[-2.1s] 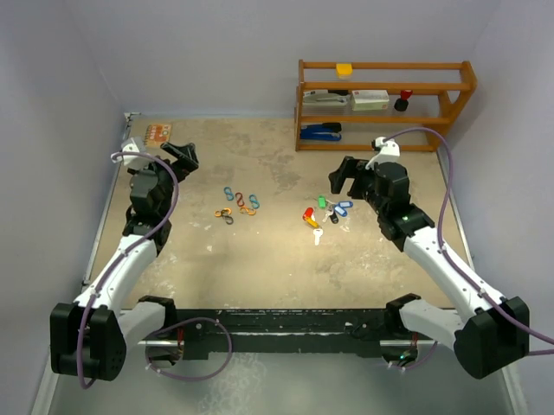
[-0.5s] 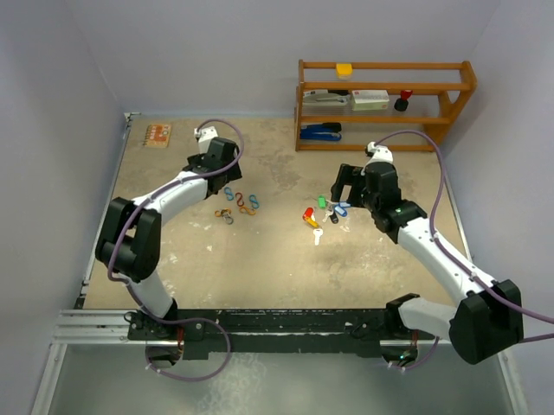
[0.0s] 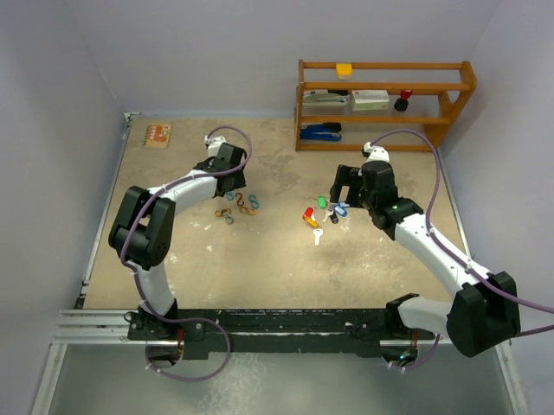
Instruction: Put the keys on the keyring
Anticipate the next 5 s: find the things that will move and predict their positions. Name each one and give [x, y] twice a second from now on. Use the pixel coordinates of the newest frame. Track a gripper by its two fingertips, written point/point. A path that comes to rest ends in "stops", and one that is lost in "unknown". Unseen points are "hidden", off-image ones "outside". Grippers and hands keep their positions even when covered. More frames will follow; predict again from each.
key with yellow tag: [314, 229] [314, 229] [314, 229] [314, 229] [314, 229] [314, 229] [314, 229] [318, 220] [321, 220] hidden hidden
robot's left gripper: [214, 188]/[236, 183] [216, 189]/[236, 185] [216, 190]/[236, 185] [211, 180]/[232, 173] [203, 180]/[224, 173] [201, 182]/[222, 175] [201, 182]/[222, 175] [204, 181]/[225, 174] [210, 185]/[231, 178] [217, 194]/[237, 188] [217, 195]/[234, 190]
robot's right gripper: [332, 190]/[361, 193] [332, 190]/[361, 193] [322, 197]/[345, 197] [297, 217]/[311, 211] [304, 221]/[313, 216] [307, 221]/[313, 217] [311, 216]/[312, 216] [313, 202]/[313, 202] [319, 193]/[319, 193] [327, 184]/[327, 184] [329, 184]/[329, 184]

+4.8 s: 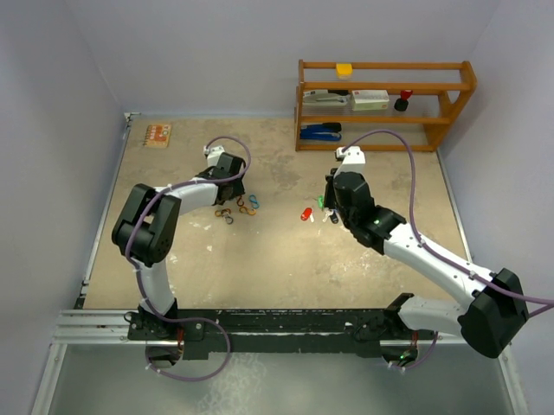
robot's left gripper: [217, 195]/[235, 190] [218, 193]/[233, 189] [222, 191]/[233, 187] [230, 188]/[232, 188] [228, 189]/[234, 187] [222, 190]/[239, 185] [223, 194]/[236, 191] [224, 194]/[237, 191] stops

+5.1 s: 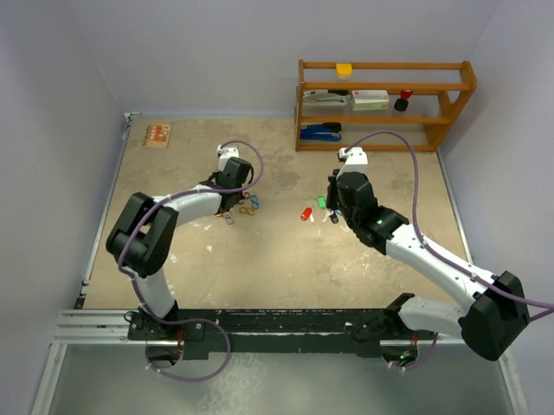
blue S-shaped carabiner: hidden [259, 183] [288, 191] [307, 191] [318, 192] [320, 195] [320, 198] [323, 199] hidden [324, 200] hidden
robot's left gripper: [229, 192]/[231, 192] [257, 186]/[259, 186] [289, 196]/[291, 196] [306, 189]/[307, 189] [316, 197]/[318, 198] [317, 199]/[319, 199] [318, 202]/[320, 202] [321, 202]/[323, 202] stops

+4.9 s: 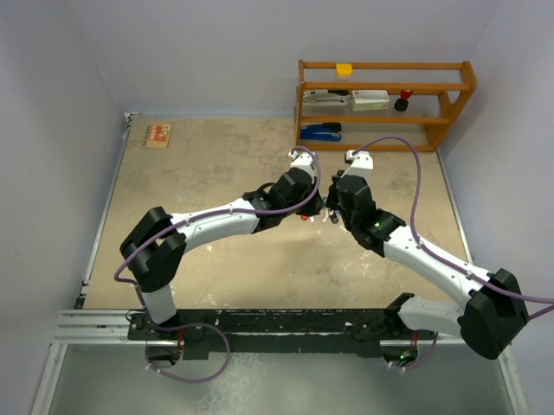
blue S-shaped carabiner: hidden hidden hidden hidden hidden [328, 205] hidden [329, 208] hidden [310, 170] [300, 167]
robot's left gripper: [322, 204]/[324, 205] [322, 204]/[324, 205] [322, 204]/[324, 205] [324, 205]/[326, 205] [324, 206]/[326, 206] [325, 209]/[327, 209] [319, 209]/[332, 211] [292, 200]/[316, 201] [261, 197]/[285, 193] [256, 193]/[280, 187] [252, 190]/[276, 183]
robot's right gripper: [332, 186]/[332, 186] [331, 187]/[331, 187] [331, 187]/[331, 187] [333, 186]/[333, 186] [336, 185]/[336, 185] [338, 186]/[338, 186] [339, 185]/[339, 185] [339, 185]/[339, 185] [333, 161]/[333, 161] [314, 148]/[314, 148] [300, 146]/[300, 146]

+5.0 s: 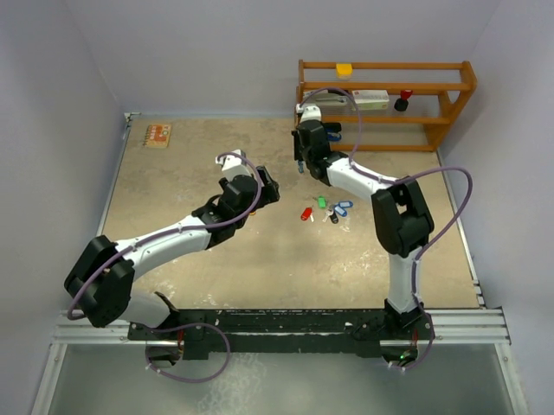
robot's left gripper: [252, 190]/[276, 184] [250, 190]/[274, 182] [250, 190]/[274, 183] [244, 193]/[268, 185] [243, 196]/[267, 189] [244, 197]/[268, 191] stops
robot's right gripper: [300, 146]/[300, 146] [302, 149]/[302, 149] [310, 154]/[329, 154] [313, 170]/[333, 169] [308, 194]/[325, 192] [310, 201]/[324, 200] [308, 206]/[320, 205] [305, 207]/[316, 207] [303, 210]/[313, 209] [305, 208]/[313, 209] [309, 206]/[315, 207]

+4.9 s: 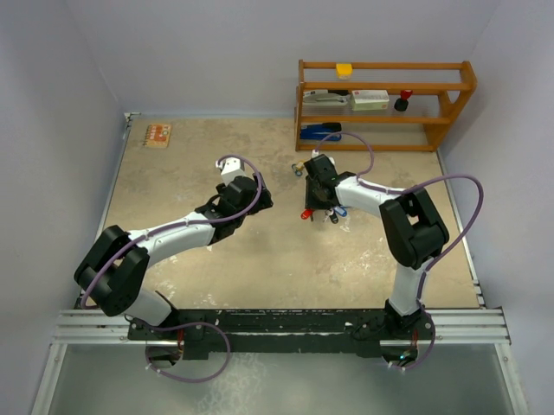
key with red tag: [308, 214] [309, 213] hidden [315, 200] [304, 208] [299, 212] stops
robot's right gripper: [309, 207]/[315, 207] [313, 205]/[313, 205] [319, 194]/[319, 194] [315, 192]/[315, 192] [299, 206]/[303, 205] [295, 203]/[306, 200] [300, 209]/[310, 206] [304, 212]/[311, 211] stops

